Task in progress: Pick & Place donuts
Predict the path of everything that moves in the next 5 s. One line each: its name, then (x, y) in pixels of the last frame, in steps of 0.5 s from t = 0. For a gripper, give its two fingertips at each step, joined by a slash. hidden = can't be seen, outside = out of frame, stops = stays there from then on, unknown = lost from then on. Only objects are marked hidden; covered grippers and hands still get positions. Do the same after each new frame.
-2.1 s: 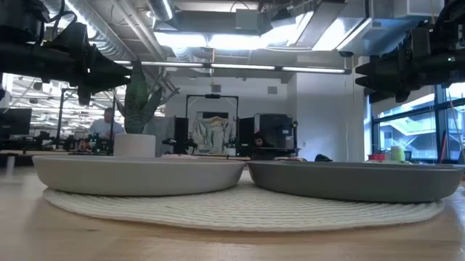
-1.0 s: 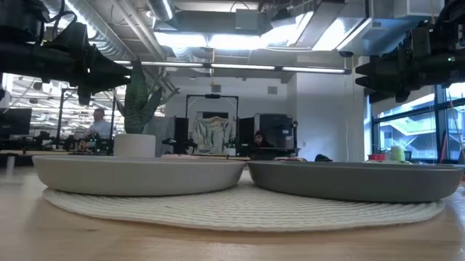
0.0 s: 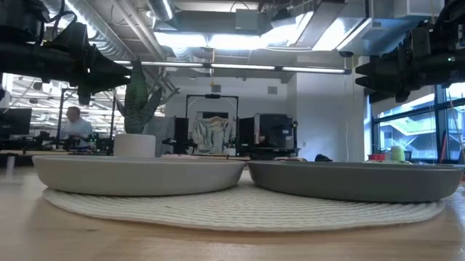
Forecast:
green frosted donut: (388, 170) (388, 170) (388, 170) (388, 170) (388, 170) (388, 170) (388, 170) (388, 170) (388, 170) (386, 167) (366, 148)
robot's right gripper: (354, 72)/(355, 82) (355, 71)/(354, 82) (354, 69)/(355, 86) (363, 37)/(368, 58) (366, 33)/(368, 59) (335, 15)/(347, 35) (355, 106)/(384, 110) (380, 154)/(412, 155) (387, 170)/(413, 171) (393, 171)/(408, 172) (365, 150)/(375, 152)

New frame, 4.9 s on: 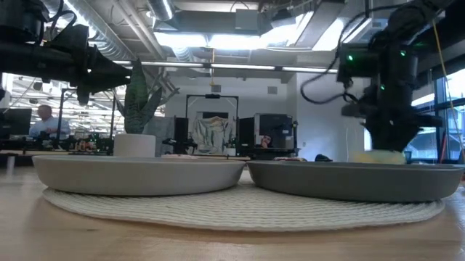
green frosted donut: (379, 159) (317, 104) (296, 99) (303, 131) (318, 156) (322, 165) (321, 169) stops
robot's right gripper: (379, 160)/(389, 161) (317, 111)/(325, 120) (296, 110)/(305, 120) (305, 150)/(314, 155) (316, 163)/(326, 167) (323, 166)/(334, 169) (318, 161)/(341, 168) (300, 104)/(320, 115) (283, 111)/(299, 116) (288, 140)/(304, 143) (289, 158)/(306, 160)

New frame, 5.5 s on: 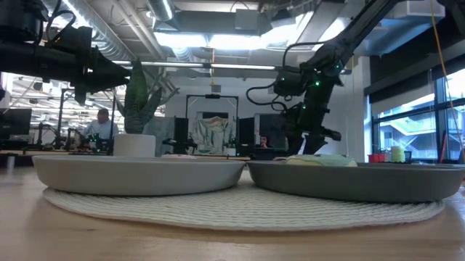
large chocolate glazed donut: (291, 163) (291, 163) (285, 160) (286, 146) (308, 124) (329, 112) (348, 136) (373, 163) (373, 166) (373, 170) (373, 173)
robot's right gripper: (290, 161)/(301, 162) (292, 161)/(300, 162) (293, 161)/(299, 162) (265, 135)/(270, 139) (299, 113)/(304, 119) (331, 109)/(335, 115) (349, 139)/(353, 141) (368, 159)/(373, 160) (358, 157)/(372, 161) (371, 89)/(381, 105) (326, 70)/(338, 80)

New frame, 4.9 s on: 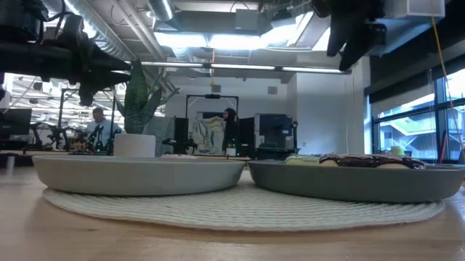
small purple frosted donut: hidden hidden hidden hidden hidden hidden hidden (141, 144) (149, 138) (154, 141) (153, 151)
robot's left gripper: (131, 78)/(131, 69) (131, 78)/(129, 60) (127, 93)/(128, 79) (145, 124)/(146, 119) (120, 162)/(121, 161) (121, 167)/(123, 167) (124, 167)/(125, 167) (123, 165)/(123, 165) (164, 123)/(164, 121) (152, 162)/(152, 161) (150, 162)/(151, 160)
robot's right gripper: (330, 59)/(342, 72) (312, 94)/(321, 108) (314, 54)/(319, 68) (317, 62)/(321, 74) (316, 65)/(320, 76) (316, 65)/(320, 76) (317, 65)/(320, 76) (317, 66)/(320, 76) (317, 66)/(320, 76) (320, 70)/(322, 79) (320, 70)/(322, 79)

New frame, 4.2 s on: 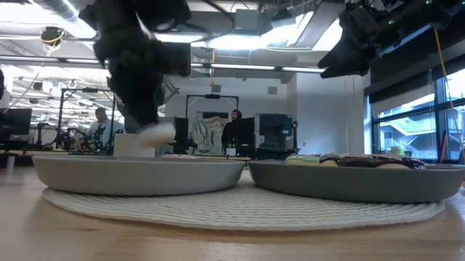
small purple frosted donut: (155, 135) (154, 145) (152, 156) (151, 166) stops
robot's left gripper: (158, 141)/(157, 140) (151, 162)/(152, 160) (150, 162)/(151, 159) (132, 128)/(136, 118) (48, 113)/(54, 109) outside outside outside outside outside (56, 129)/(58, 126)

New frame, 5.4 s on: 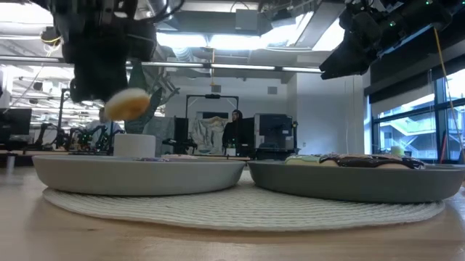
small brown frosted donut: (127, 104) (112, 127) (105, 142) (109, 147) (109, 164) stops
robot's left gripper: (126, 115)/(128, 110) (125, 128)/(125, 126) (108, 154)/(107, 152) (115, 156)/(113, 152) (98, 154)/(95, 148) (192, 62)/(195, 49) (206, 38)/(206, 23) (204, 43)/(205, 29) stops
robot's right gripper: (320, 70)/(321, 78) (319, 71)/(321, 78) (316, 85)/(318, 91) (316, 85)/(318, 91) (316, 85)/(318, 91) (348, 77)/(354, 96) (403, 85)/(424, 103) outside outside outside outside

